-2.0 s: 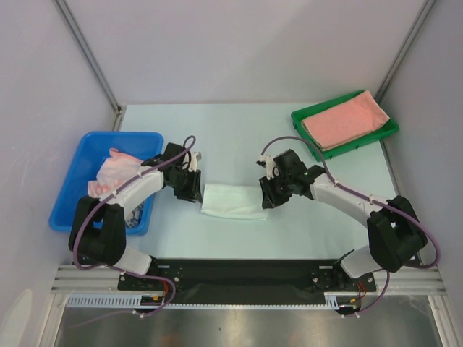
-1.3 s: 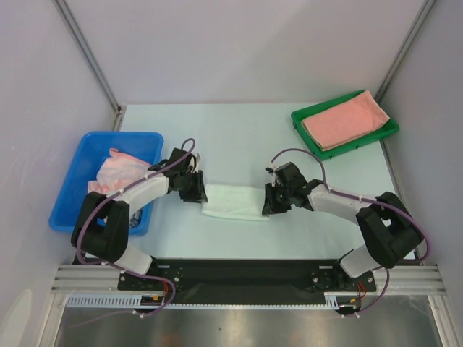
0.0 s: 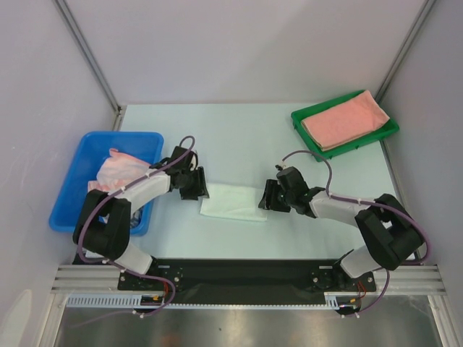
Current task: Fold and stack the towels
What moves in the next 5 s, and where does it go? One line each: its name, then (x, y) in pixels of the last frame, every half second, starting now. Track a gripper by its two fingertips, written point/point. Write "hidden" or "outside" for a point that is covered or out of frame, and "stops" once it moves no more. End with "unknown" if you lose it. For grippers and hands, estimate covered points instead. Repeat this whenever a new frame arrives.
pale mint towel: (234, 202) (235, 203) (243, 203) (274, 174) (304, 145) (324, 127) (331, 123) stops
robot's left gripper: (198, 198)/(208, 196) (206, 203)/(206, 203) (206, 209)/(211, 207) (199, 178)/(210, 176) (197, 181)/(208, 180) (199, 181)/(210, 181) (200, 182)/(211, 182) (196, 169)/(209, 169) (139, 140)/(155, 133) (121, 165)/(133, 154) (111, 166)/(123, 155)
robot's right gripper: (259, 206)/(270, 207) (257, 205)/(263, 206) (269, 202)/(269, 202) (293, 163)/(293, 163) (325, 128)/(325, 128) (350, 111)/(350, 111) (352, 111)/(352, 111) (344, 106)/(367, 101) (339, 90)/(343, 90) (312, 132)/(313, 133) (313, 125)/(314, 126)

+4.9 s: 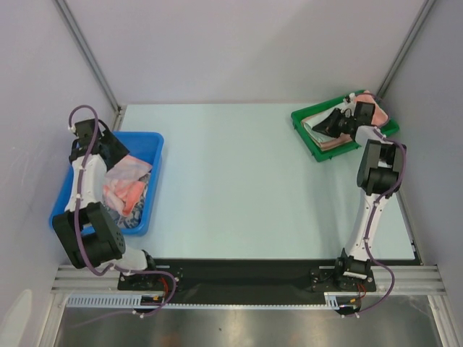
pink rabbit towel: (123, 179) (123, 179) (123, 179) (182, 194) (243, 209) (245, 210) (245, 210) (245, 210) (242, 208) (233, 203) (233, 202)
robot's left gripper: (112, 165)/(125, 154) (103, 188)/(115, 179) (116, 189)/(116, 189) (174, 96)/(174, 96) (217, 218)/(219, 218) (232, 194)/(238, 196) (276, 225)/(281, 231) (269, 229)/(276, 235) (265, 226)/(265, 226) (220, 191)/(220, 191) (215, 193)/(215, 193)
robot's right gripper: (313, 128)/(313, 129) (277, 112)/(281, 113) (266, 128)/(270, 128) (277, 118)/(286, 117) (286, 170)/(296, 171) (284, 183)/(293, 186) (319, 154)/(326, 159) (324, 151)/(331, 155) (303, 159)/(311, 162) (264, 169)/(272, 167) (257, 165)/(262, 163)

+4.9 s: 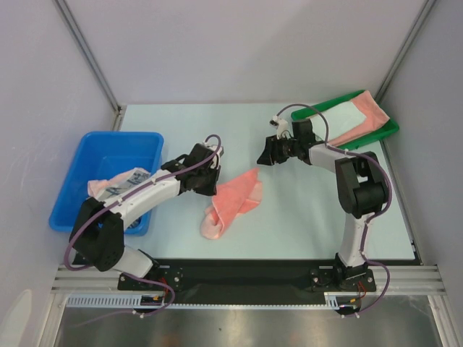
pink rabbit towel: (233, 202) (233, 202) (233, 202) (233, 202) (239, 171) (255, 150) (254, 159) (253, 169) (253, 180) (255, 193) (257, 197)
robot's left gripper: (215, 192)/(215, 192) (215, 194)/(215, 194) (214, 194)/(214, 194) (215, 194)/(215, 194) (220, 146)/(220, 146) (206, 140)/(206, 140) (216, 121)/(216, 121) (224, 122)/(224, 122) (223, 136)/(223, 136) (226, 177)/(226, 177) (227, 203)/(227, 203)
robot's right gripper: (258, 162)/(264, 159) (255, 167)/(260, 165) (256, 168)/(258, 167) (256, 168)/(256, 168) (275, 135)/(275, 135) (316, 132)/(316, 132) (306, 111)/(306, 111) (280, 117)/(280, 117) (279, 131)/(279, 131) (281, 166)/(281, 166) (289, 193)/(289, 193)

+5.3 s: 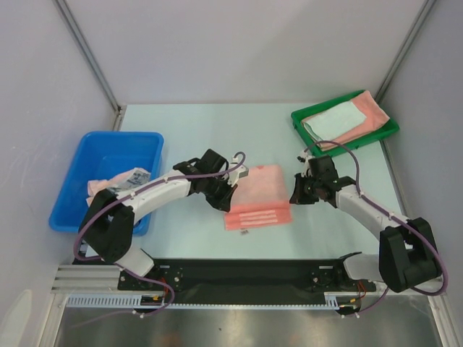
pink rabbit towel: (258, 198) (257, 200) (257, 202) (256, 202) (256, 202) (255, 202) (255, 202) (255, 202) (255, 202) (254, 196) (251, 175)
robot's left gripper: (229, 210)/(229, 210) (227, 210)/(227, 210) (230, 226)/(230, 226) (221, 223)/(228, 228) (221, 221)/(227, 223) (215, 170)/(223, 173) (217, 179)/(224, 183) (216, 177)/(222, 180) (220, 179)/(222, 181) (222, 169)/(222, 169) (220, 151)/(220, 151)
robot's right gripper: (291, 201)/(291, 201) (291, 199)/(291, 199) (292, 211)/(294, 211) (291, 209)/(295, 210) (289, 217)/(293, 218) (276, 170)/(285, 168) (276, 170)/(282, 166) (276, 173)/(280, 169) (276, 171)/(278, 169) (281, 165)/(281, 165) (281, 146)/(281, 146)

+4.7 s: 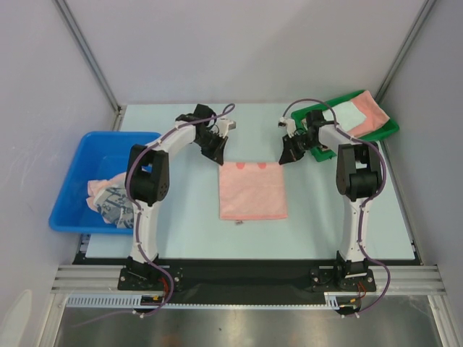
pink rabbit towel: (252, 191) (252, 173) (253, 172) (252, 173) (249, 173) (248, 175) (249, 180) (250, 184) stops
robot's left gripper: (222, 164)/(222, 164) (216, 133)/(216, 133) (213, 137)/(213, 137) (219, 152)/(219, 152) (216, 146)/(216, 146) (217, 159)/(217, 159) (219, 178)/(219, 178) (219, 187)/(219, 187) (211, 191)/(215, 194) (224, 184)/(229, 186) (216, 192)/(222, 193)
robot's right gripper: (280, 163)/(280, 163) (285, 120)/(285, 120) (291, 130)/(291, 130) (280, 147)/(280, 147) (276, 145)/(276, 145) (281, 152)/(281, 152) (284, 172)/(284, 172) (284, 175)/(284, 175) (283, 193)/(288, 192) (277, 185)/(280, 185) (276, 189)/(283, 189)

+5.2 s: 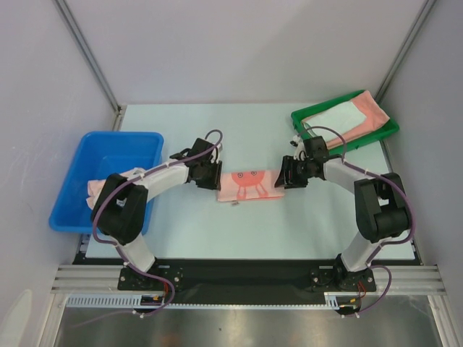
pink rabbit towel: (250, 186) (250, 186) (250, 186) (250, 186) (273, 170) (297, 149) (319, 128) (330, 122) (332, 120) stops
robot's left gripper: (214, 188)/(220, 189) (214, 193)/(218, 193) (215, 194)/(217, 194) (203, 192)/(208, 192) (192, 157)/(202, 158) (189, 161)/(199, 163) (189, 160)/(199, 162) (191, 160)/(201, 162) (197, 158)/(206, 160) (198, 154)/(208, 157) (155, 132)/(171, 130)
robot's right gripper: (276, 185)/(284, 186) (272, 181)/(283, 182) (269, 182)/(277, 183) (274, 186)/(274, 186) (290, 168)/(290, 168) (319, 132)/(319, 132) (340, 112)/(340, 112) (351, 102)/(351, 102) (358, 106)/(358, 106) (342, 105)/(364, 99) (292, 95)/(315, 91)

